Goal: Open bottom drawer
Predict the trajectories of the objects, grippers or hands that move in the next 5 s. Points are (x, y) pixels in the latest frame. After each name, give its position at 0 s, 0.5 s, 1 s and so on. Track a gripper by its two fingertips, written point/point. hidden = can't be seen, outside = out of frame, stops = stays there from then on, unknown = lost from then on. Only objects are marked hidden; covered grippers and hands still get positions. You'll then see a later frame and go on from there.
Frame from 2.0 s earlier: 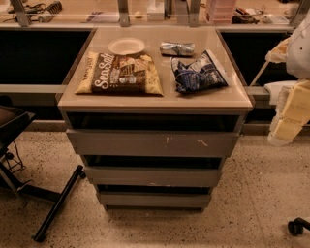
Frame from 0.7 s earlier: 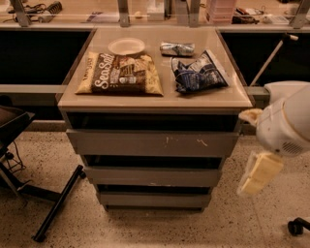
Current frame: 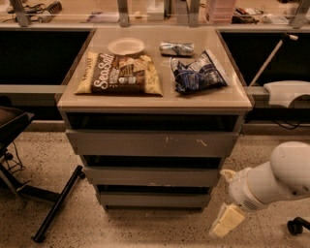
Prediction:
robot gripper: (221, 172)/(213, 235) (215, 189)/(205, 244) (213, 195)/(202, 246) (195, 193)/(177, 240) (183, 190)/(159, 231) (191, 188)/(164, 227) (207, 192)/(179, 228) (222, 195)/(195, 233) (221, 195)/(196, 236) (221, 197)/(199, 241) (222, 199)/(201, 246)

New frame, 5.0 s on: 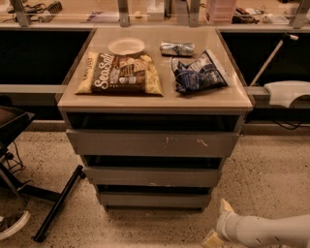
robot gripper: (222, 199)/(201, 246) (219, 203)/(200, 246) (212, 210)/(197, 246) (204, 203)/(187, 240) (196, 197)/(176, 232) (190, 194)/(172, 231) (190, 192)/(172, 228) (190, 188)/(173, 219) (190, 184)/(173, 211) (190, 186)/(173, 213) (188, 188)/(174, 210)

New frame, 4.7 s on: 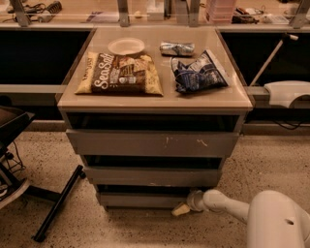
gray drawer: (154, 186) (154, 186) (154, 187) (153, 190) (153, 191) (153, 192) (153, 192) (153, 193) (153, 195) (153, 197) (152, 199)
robot gripper: (189, 186)/(172, 213) (188, 188)/(175, 209) (186, 191)/(177, 204) (183, 197)/(177, 209) (182, 198)/(176, 210) (183, 199)/(177, 211) (183, 199)/(177, 211) (184, 200)/(177, 212) (184, 202)/(178, 214) (184, 205)/(178, 217) (185, 207)/(178, 221)

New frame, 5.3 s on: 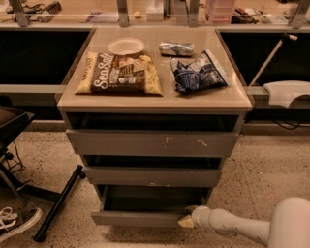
gray drawer: (152, 200) (152, 201) (153, 201) (153, 202) (152, 203) (152, 205) (152, 208) (152, 209) (152, 211) (152, 213) (152, 215)
robot gripper: (185, 209)/(178, 222) (185, 210)/(179, 223) (186, 210)/(179, 224) (186, 210)/(178, 224) (186, 212)/(178, 225) (186, 214)/(178, 228) (186, 217)/(178, 232) (185, 220)/(179, 234) (186, 222)/(180, 237) (187, 225)/(181, 239) (187, 227)/(182, 242)

